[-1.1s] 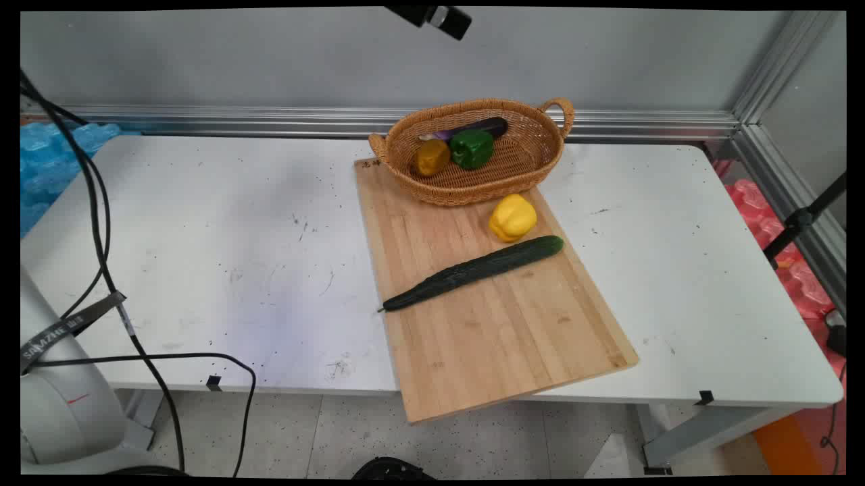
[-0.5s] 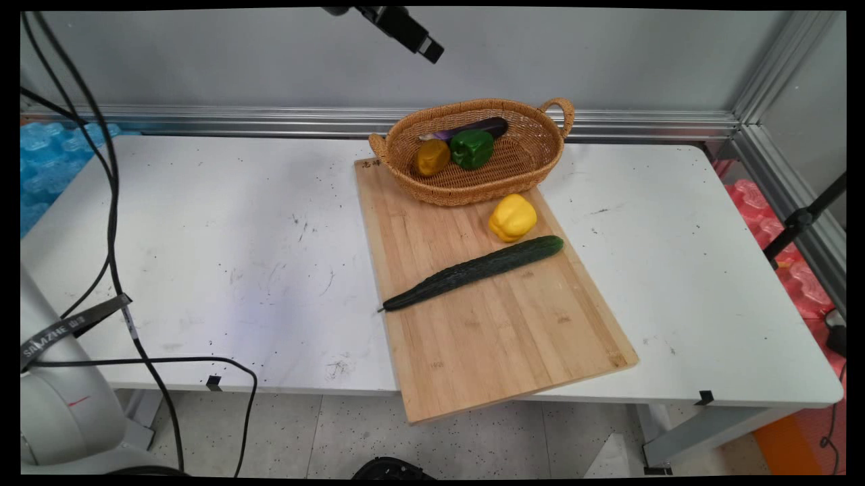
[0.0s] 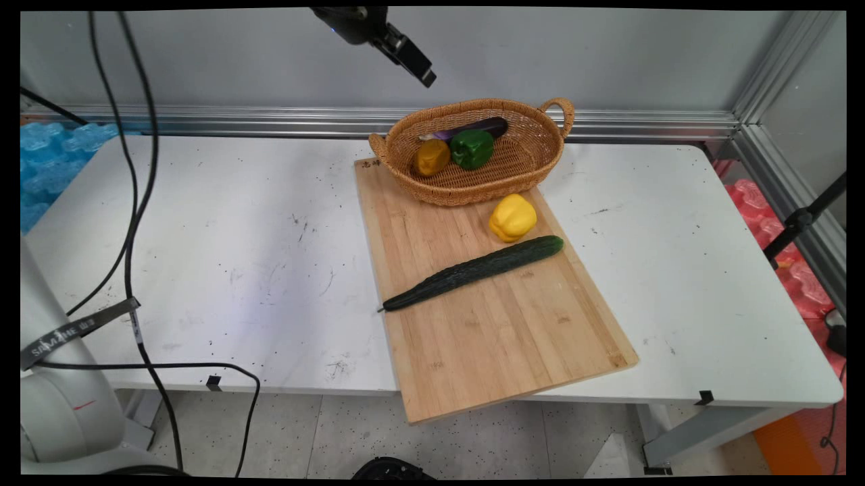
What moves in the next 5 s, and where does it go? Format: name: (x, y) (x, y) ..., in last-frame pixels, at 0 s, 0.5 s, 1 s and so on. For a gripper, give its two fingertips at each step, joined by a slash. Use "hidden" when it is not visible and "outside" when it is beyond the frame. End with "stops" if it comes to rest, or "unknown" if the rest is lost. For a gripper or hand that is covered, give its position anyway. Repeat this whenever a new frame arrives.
brown potato: (431, 158) (431, 158) (431, 158) (430, 158) (430, 158) (427, 154) (425, 150) (422, 146) (429, 180) (437, 213) (444, 232)
black robot gripper: (431, 82)/(426, 72) (431, 114)/(428, 102) (434, 132)/(430, 119) (437, 146)/(431, 132) (440, 160)/(432, 145) (438, 162)/(431, 145) (435, 161)/(428, 142) (431, 161)/(426, 139) (432, 196)/(428, 172) (436, 228)/(432, 203) (438, 249)/(437, 219)

